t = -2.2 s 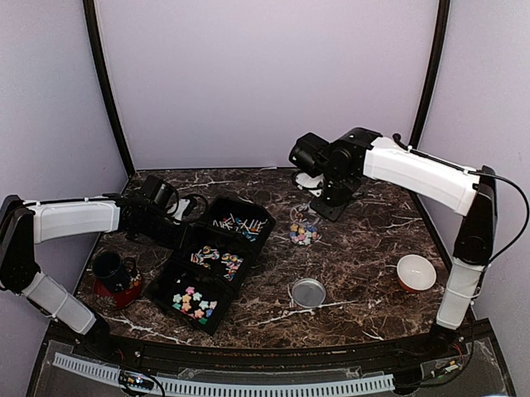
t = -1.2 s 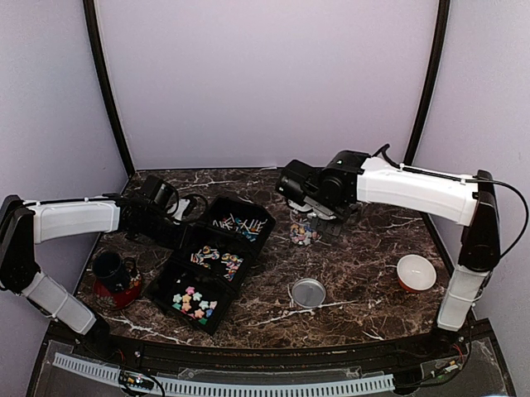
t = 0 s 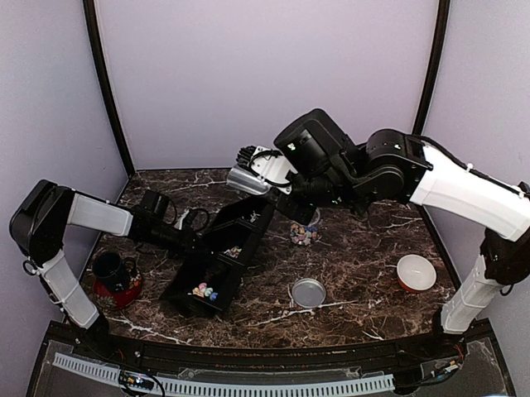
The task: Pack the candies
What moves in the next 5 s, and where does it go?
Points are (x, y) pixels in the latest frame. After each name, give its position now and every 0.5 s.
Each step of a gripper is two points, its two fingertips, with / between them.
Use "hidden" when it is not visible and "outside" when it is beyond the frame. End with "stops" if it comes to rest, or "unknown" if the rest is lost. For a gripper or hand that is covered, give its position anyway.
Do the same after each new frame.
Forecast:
black three-compartment candy bin: (220, 256) (212, 256) (210, 262) (208, 268) (208, 270) (207, 272) (206, 274) (206, 275) (207, 271) stops
metal scoop: (255, 184) (248, 232) (238, 250) (227, 266) (214, 270) (216, 270) (219, 271) (221, 271) (223, 268) (218, 267) (215, 266)
robot's left gripper: (209, 253)/(210, 252) (196, 246)/(198, 245) (195, 252)/(198, 252) (196, 252)/(198, 253) (197, 254)/(200, 255) (196, 255)/(199, 256) (197, 258)/(199, 258) (197, 257)/(199, 258) (197, 255)/(199, 256) (195, 252)/(197, 253) (192, 251)/(194, 251)
robot's right gripper: (276, 192)/(278, 189) (267, 232)/(268, 229) (263, 253)/(264, 251) (256, 267)/(257, 264) (237, 273)/(237, 270) (232, 279)/(232, 276) (231, 280)/(231, 278) (228, 280)/(228, 278) (228, 280)/(229, 278) (223, 277)/(225, 275) (220, 280)/(221, 279)

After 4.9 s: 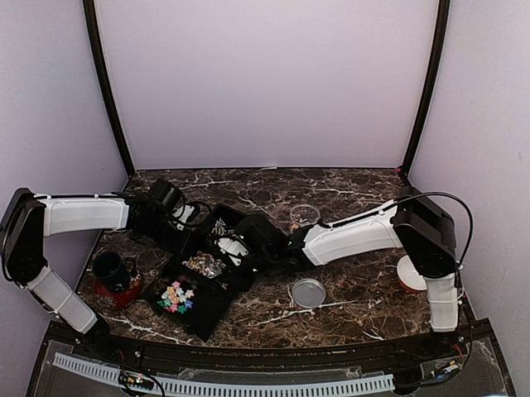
metal scoop: (214, 265) (218, 268) (219, 267) (227, 264) (235, 255) (243, 242) (272, 219) (307, 208) (321, 208) (320, 214) (319, 217)
robot's right gripper: (221, 280)/(222, 278) (223, 281)/(224, 279) (229, 279)/(230, 277) (237, 277)/(239, 275) (246, 269)/(247, 267) (257, 257)/(258, 255) (285, 225)/(287, 223) (319, 220)/(321, 219) (335, 218)/(337, 217) (338, 222)/(340, 221) (340, 221)/(342, 219)

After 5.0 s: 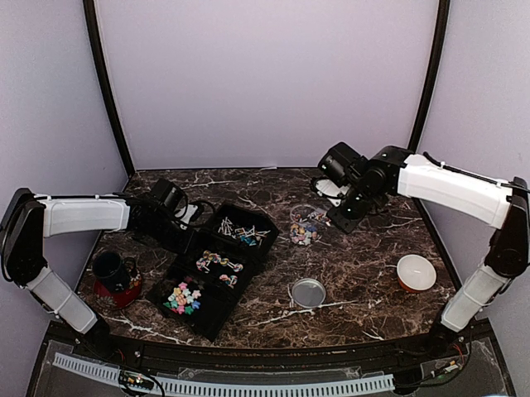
black three-compartment candy bin: (212, 268) (212, 268) (213, 269) (213, 269) (214, 270) (213, 269) (213, 269) (218, 278) (216, 277) (213, 276) (206, 278)
metal scoop: (319, 217) (317, 215) (315, 215) (313, 216) (311, 217) (303, 215) (282, 216) (273, 217) (275, 226) (276, 235) (254, 243)
robot's left gripper: (197, 251)/(200, 251) (198, 251)/(200, 251) (198, 251)/(200, 252) (198, 251)/(201, 252) (199, 252)/(201, 252) (199, 252)/(201, 252) (199, 250)/(201, 251) (205, 266)/(207, 266) (216, 278)/(217, 278) (200, 262)/(202, 262) (195, 260)/(197, 261)
robot's right gripper: (340, 221)/(342, 220) (339, 218)/(341, 217) (337, 216)/(338, 214) (338, 219)/(339, 216) (339, 215)/(341, 213) (332, 215)/(333, 212) (299, 222)/(300, 220) (289, 220)/(291, 218) (291, 215)/(293, 213) (295, 240)/(297, 238) (282, 250)/(283, 248)

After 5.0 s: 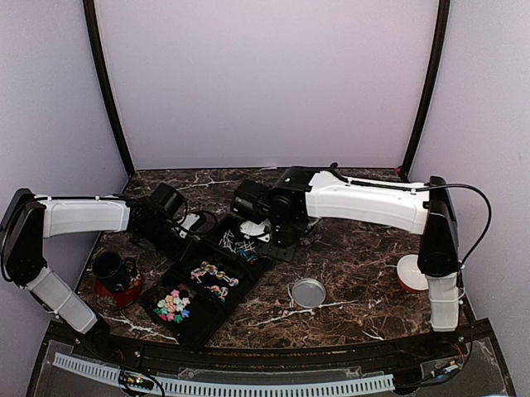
metal scoop: (255, 243) (241, 247) (235, 245) (233, 242) (236, 243) (244, 237) (255, 223) (280, 203) (314, 204) (324, 211) (322, 213)
robot's right gripper: (282, 250)/(283, 248) (267, 256)/(267, 254) (249, 256)/(250, 253) (247, 259)/(248, 258) (250, 256)/(252, 254) (260, 248)/(261, 247) (270, 236)/(272, 234) (294, 216)/(295, 214) (330, 218)/(332, 217) (343, 220)/(344, 218) (340, 223)/(341, 222)

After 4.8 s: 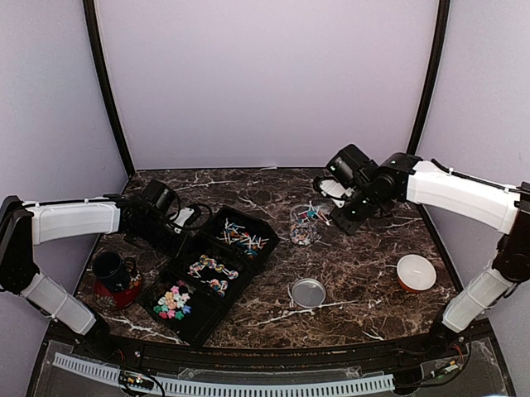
metal scoop: (322, 213) (321, 215) (322, 213) (299, 208) (279, 225) (259, 241) (241, 242) (231, 243) (235, 248) (238, 250) (248, 239)
robot's right gripper: (340, 222)/(342, 220) (340, 221)/(342, 219) (341, 219)/(343, 217) (317, 215)/(318, 213) (288, 239)/(289, 237) (282, 245)/(283, 243) (269, 249)/(270, 247) (249, 253)/(250, 251) (251, 258)/(252, 256) (254, 259)/(255, 258) (258, 249)/(259, 247)

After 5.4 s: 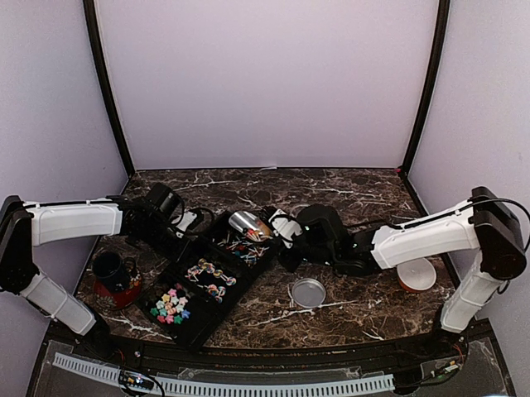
metal scoop: (256, 230) (292, 200) (314, 203) (323, 211) (324, 214) (322, 216) (310, 213) (289, 205) (279, 205) (275, 220) (272, 239)
robot's left gripper: (192, 258)/(194, 259) (191, 258)/(193, 259) (191, 258)/(193, 259) (191, 258)/(193, 259) (191, 258)/(193, 259) (191, 257)/(193, 258) (191, 257)/(193, 258) (195, 257)/(197, 258) (203, 264)/(205, 264) (196, 260)/(198, 260) (194, 259)/(196, 260)
robot's right gripper: (269, 242)/(271, 240) (303, 210)/(305, 208) (329, 216)/(331, 215) (337, 220)/(339, 218) (340, 225)/(342, 224) (338, 223)/(340, 221) (338, 216)/(340, 214) (305, 219)/(307, 217) (296, 196)/(298, 194) (292, 232)/(294, 230) (289, 245)/(290, 243)

